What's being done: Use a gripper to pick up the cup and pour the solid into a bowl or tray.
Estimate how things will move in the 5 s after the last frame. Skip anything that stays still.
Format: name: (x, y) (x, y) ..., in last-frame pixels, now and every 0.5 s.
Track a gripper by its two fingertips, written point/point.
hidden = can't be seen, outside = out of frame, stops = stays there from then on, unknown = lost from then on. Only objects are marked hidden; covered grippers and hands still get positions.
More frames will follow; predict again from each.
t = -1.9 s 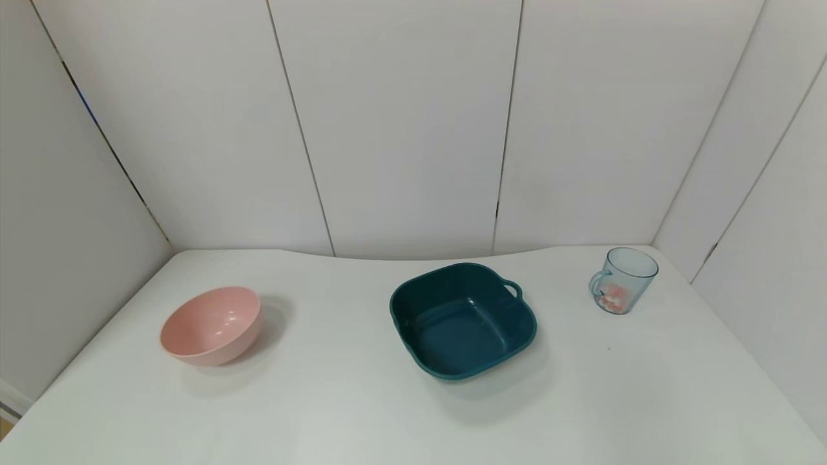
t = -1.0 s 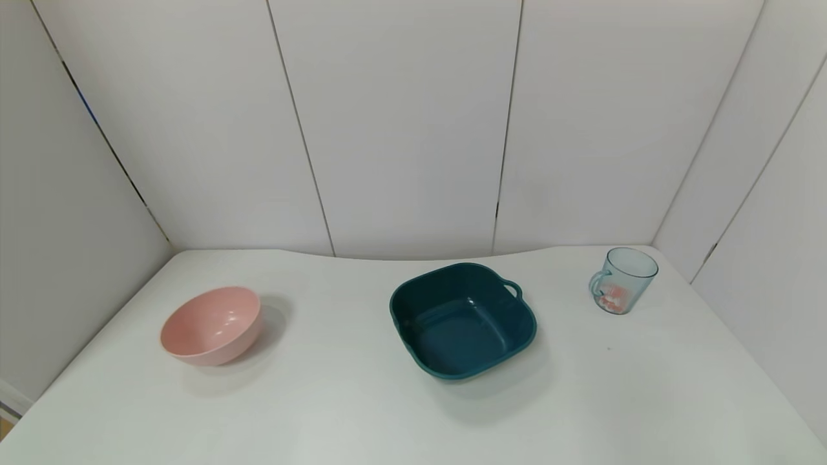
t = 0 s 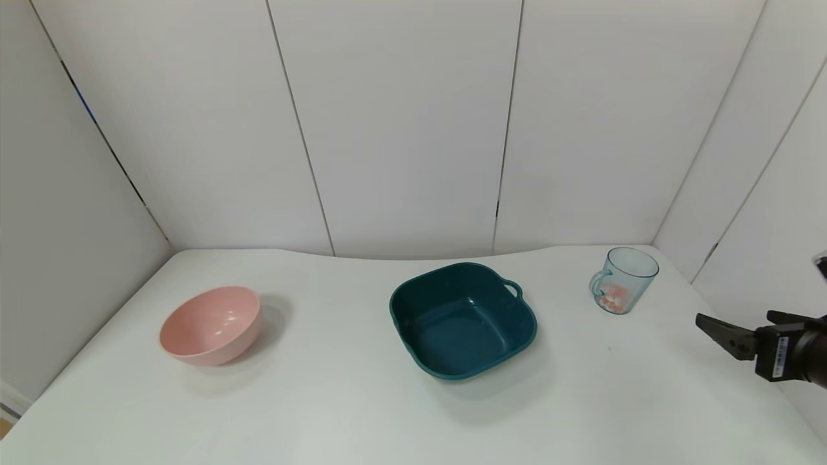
robot's right gripper: (700, 323)/(769, 319) (662, 318)/(721, 314) (636, 312)/(689, 308) (622, 305)/(670, 301) (617, 295)/(662, 294) (614, 287)/(657, 285) (609, 283)/(652, 281) (606, 280)/(648, 278) (603, 279)/(645, 277) stops

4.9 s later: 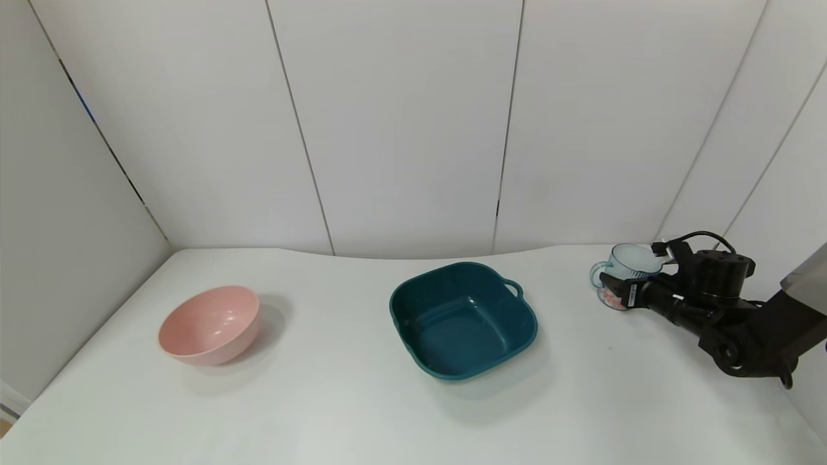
transparent blue cup: (628, 276) (634, 261) (610, 234) (583, 207) (548, 221) (527, 246) (518, 258) (516, 264) (515, 269) stops
small orange and white pieces: (618, 294) (621, 280) (601, 257) (579, 233) hidden hidden hidden hidden (545, 269) (540, 270) (535, 272)
robot's right gripper: (605, 279)/(639, 277) (609, 263)/(643, 260) (594, 231)/(632, 225) (561, 215)/(602, 200) (533, 238)/(573, 213) (521, 268)/(557, 236) (523, 283)/(552, 246) (522, 287)/(544, 246) (519, 290)/(533, 248) (522, 290)/(527, 245) (519, 294)/(516, 249)

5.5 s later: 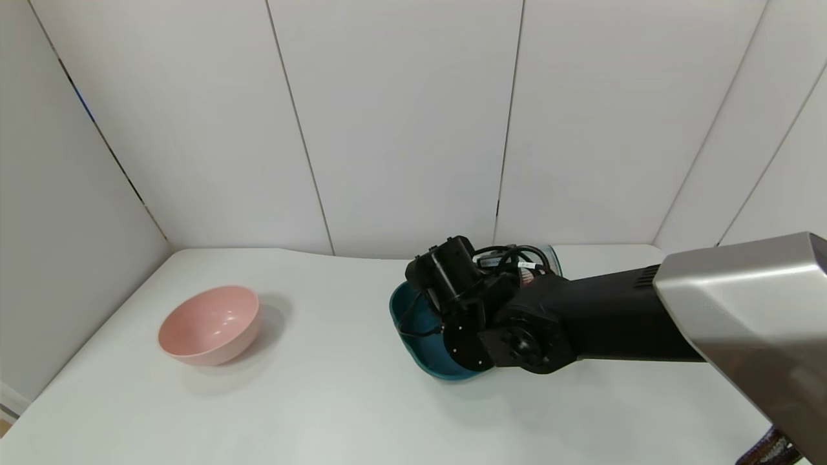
transparent blue cup: (516, 274) (517, 275) (514, 276) (512, 276) (528, 269) (564, 253) (608, 233) (606, 235) (594, 253) (582, 269) (578, 280)
small orange and white pieces: (530, 275) (512, 283) hidden hidden (452, 345) stops
robot's right gripper: (524, 296)/(514, 251) (527, 296)/(510, 252) (523, 299)/(503, 256) (523, 297)/(503, 254) (524, 288)/(511, 243) (559, 270)/(570, 222) (599, 247)/(638, 211) (586, 238)/(632, 221) (574, 258)/(618, 254) (563, 272)/(604, 269) (557, 284)/(597, 284)

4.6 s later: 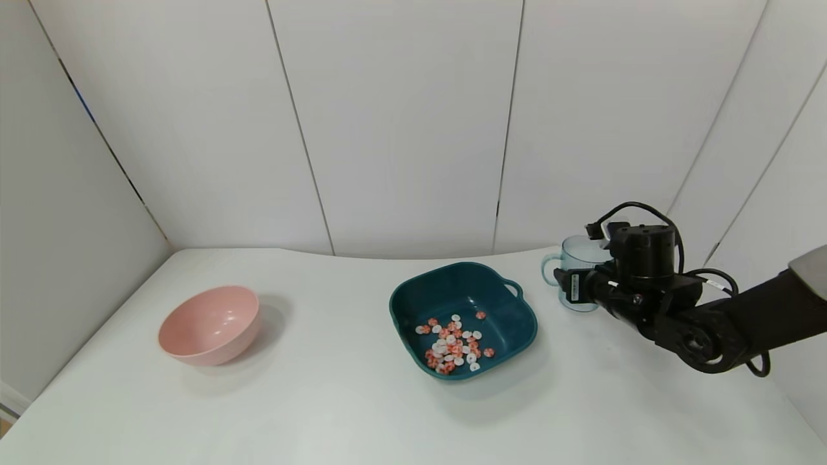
robot's right gripper: (562, 274)/(602, 273) (557, 284)/(596, 284) (557, 289)/(596, 290) (554, 289)/(599, 290) (556, 295)/(605, 295) (570, 296)/(624, 295) (631, 283)/(697, 279) (751, 300)/outside outside outside outside

